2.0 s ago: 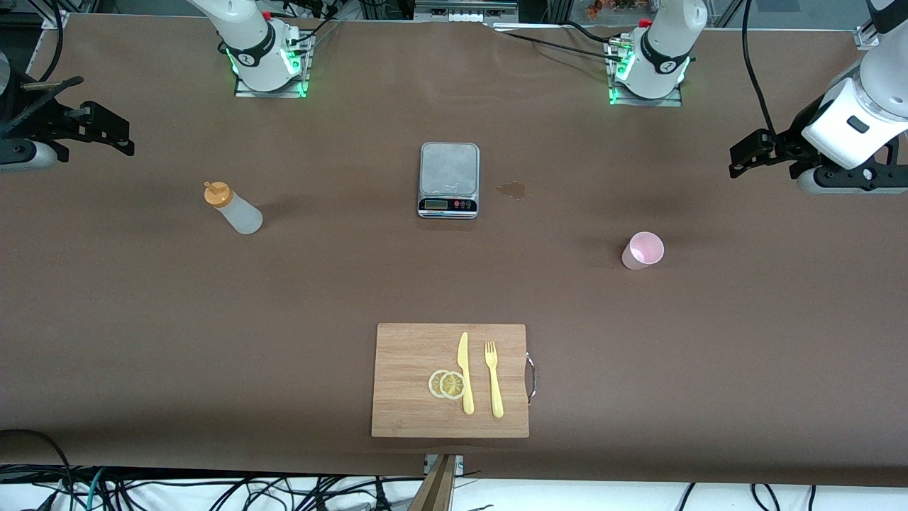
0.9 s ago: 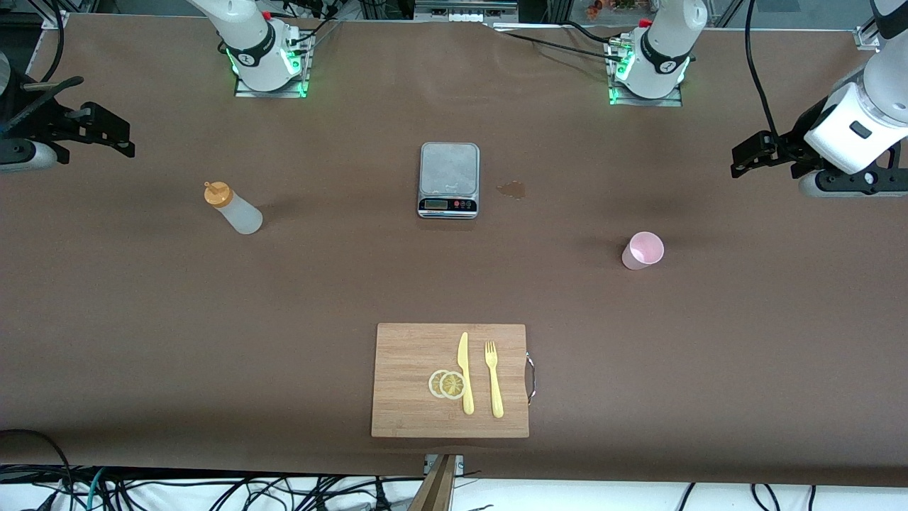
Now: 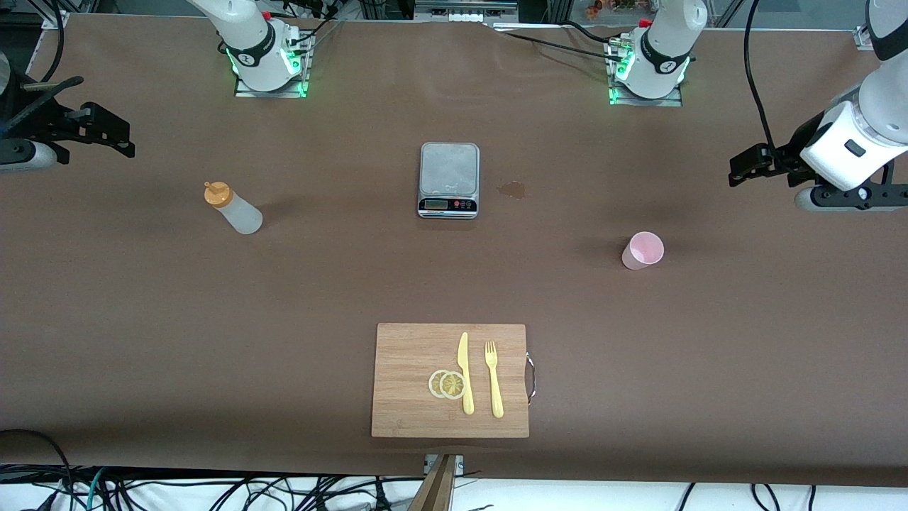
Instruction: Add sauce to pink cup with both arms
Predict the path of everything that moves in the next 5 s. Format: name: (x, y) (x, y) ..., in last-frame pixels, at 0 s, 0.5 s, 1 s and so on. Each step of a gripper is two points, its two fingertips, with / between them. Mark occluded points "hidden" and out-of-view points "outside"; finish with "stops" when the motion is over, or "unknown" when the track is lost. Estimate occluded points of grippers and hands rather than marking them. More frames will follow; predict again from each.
pink cup: (643, 251) (643, 251) (643, 251) (643, 251) (641, 251) (642, 248) (610, 239) (515, 189) hidden hidden hidden
robot's left gripper: (733, 181)/(787, 180) (718, 204)/(768, 203) (680, 247)/(723, 247) (650, 249)/(687, 254) (641, 248)/(669, 253) (654, 251)/(655, 251) (627, 242)/(628, 243) (520, 183)/(522, 183) (465, 148)/(466, 148) (463, 160)/(464, 160) (457, 164)/(469, 163)

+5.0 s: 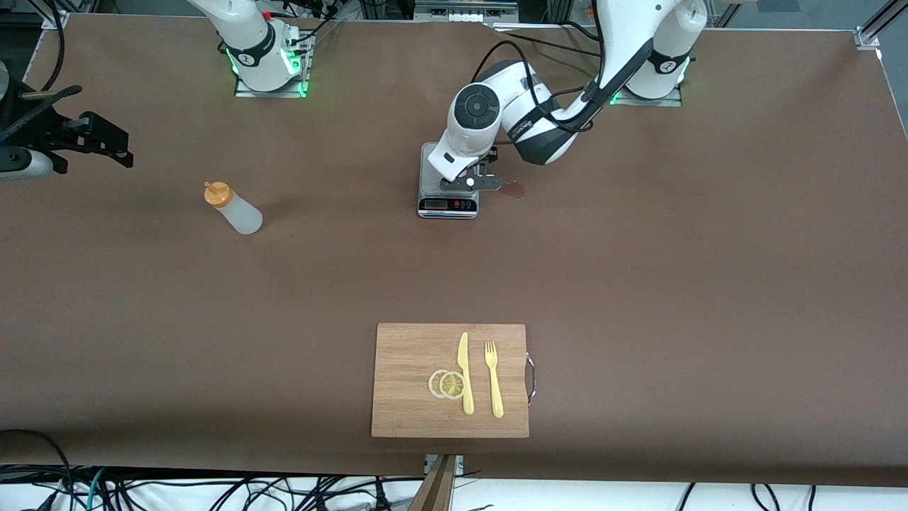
robot's left gripper: (456, 164)/(470, 163) (460, 146)/(500, 143) (549, 160)/(601, 157) (670, 176)/(727, 182) (726, 174)/(784, 181) (716, 166)/(773, 173) (706, 174)/(763, 181) (729, 172)/(785, 177) (735, 171)/(791, 176) (735, 167)/(791, 171) (740, 165)/(795, 169)
robot's right gripper: (67, 168)/(128, 162) (72, 172)/(132, 166) (70, 166)/(130, 154) (77, 152)/(127, 118) (83, 163)/(109, 114) (108, 186)/(119, 136) (138, 216)/(138, 171) (176, 227)/(172, 189) (208, 218)/(204, 184) (219, 221)/(217, 187) (231, 226)/(230, 192)

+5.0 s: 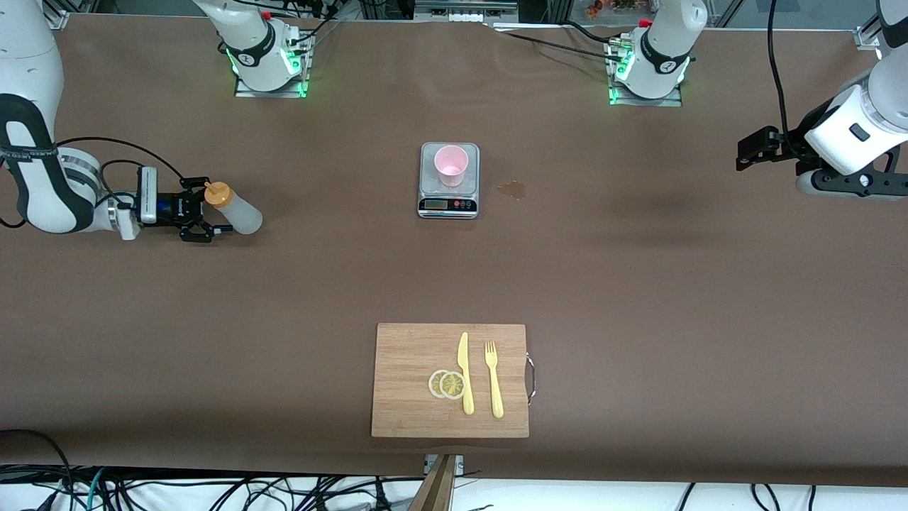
sauce bottle with orange cap: (234, 209) (237, 209) (240, 211) (241, 211) (243, 210) (244, 209) (244, 209) (245, 216) (247, 210) (260, 201) (277, 191)
robot's right gripper: (232, 227)/(231, 192) (249, 229)/(247, 195) (254, 227)/(252, 198) (259, 218)/(257, 194) (263, 208)/(262, 198) (263, 207)/(262, 200) (263, 207)/(262, 200) (266, 213)/(265, 205) (272, 209)/(270, 201) (279, 208)/(278, 199) (298, 198)/(297, 189)

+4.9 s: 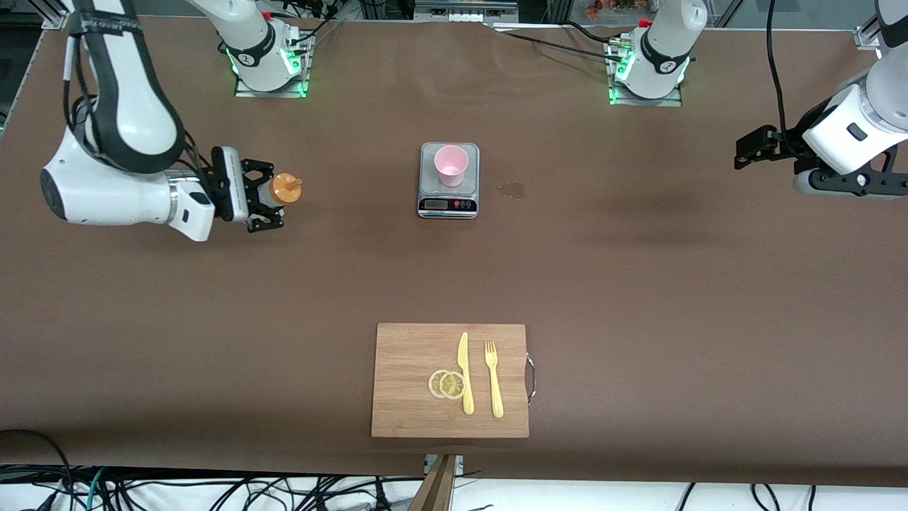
sauce bottle with orange cap: (272, 194) (294, 180) (316, 166) (336, 157) (355, 154) (367, 153) (379, 154) (386, 155) (392, 156) stops
robot's right gripper: (294, 201)/(292, 192) (307, 186)/(306, 177) (325, 169)/(324, 159) (354, 161)/(353, 152) (373, 158)/(372, 150) (374, 158)/(374, 150) (386, 163)/(386, 154) stops

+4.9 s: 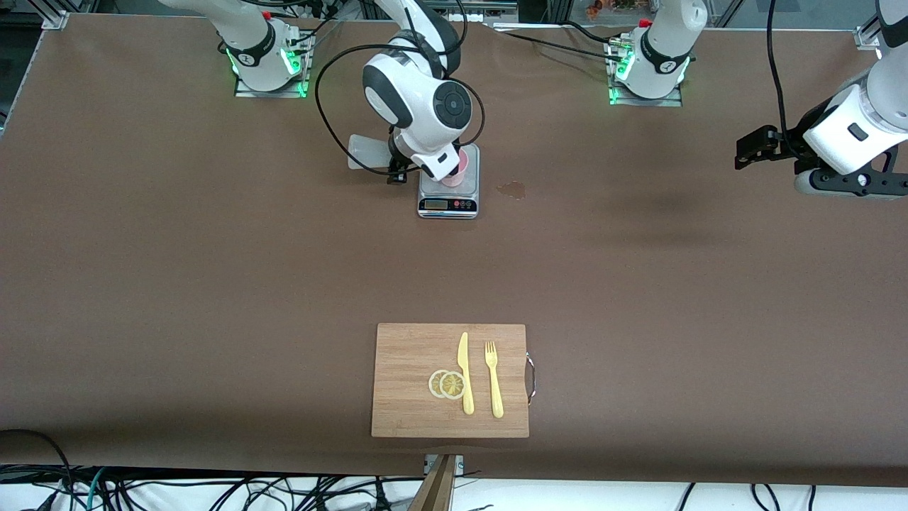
sauce bottle with orange cap: (394, 156) (394, 156) (393, 156) (355, 175) (288, 193) (263, 203) (253, 210) (254, 206) (255, 202) (252, 197) (248, 193)
robot's right gripper: (388, 166)/(388, 158) (387, 168)/(387, 160) (393, 164)/(394, 156) (364, 179)/(364, 170) (300, 197)/(298, 188) (257, 201)/(254, 192) (266, 209)/(262, 202) (273, 199)/(270, 192) (275, 197)/(269, 186) (266, 210)/(252, 178) (237, 207)/(222, 174)

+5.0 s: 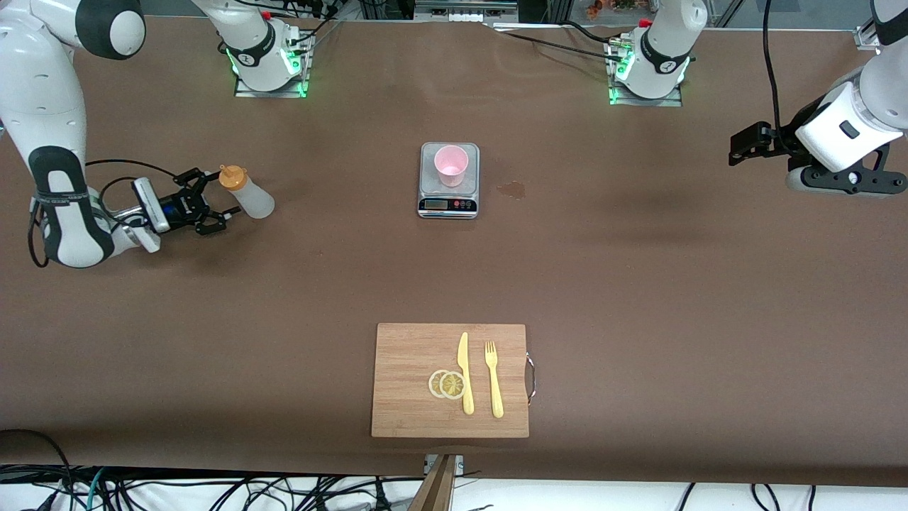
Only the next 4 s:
robot's right gripper: (239, 206)/(225, 174) (210, 218)/(196, 185) (171, 224)/(158, 186) (138, 226)/(131, 182) (124, 231)/(129, 183) (108, 220)/(131, 174) (87, 194)/(130, 158) (88, 178)/(144, 159) (85, 175)/(142, 161)

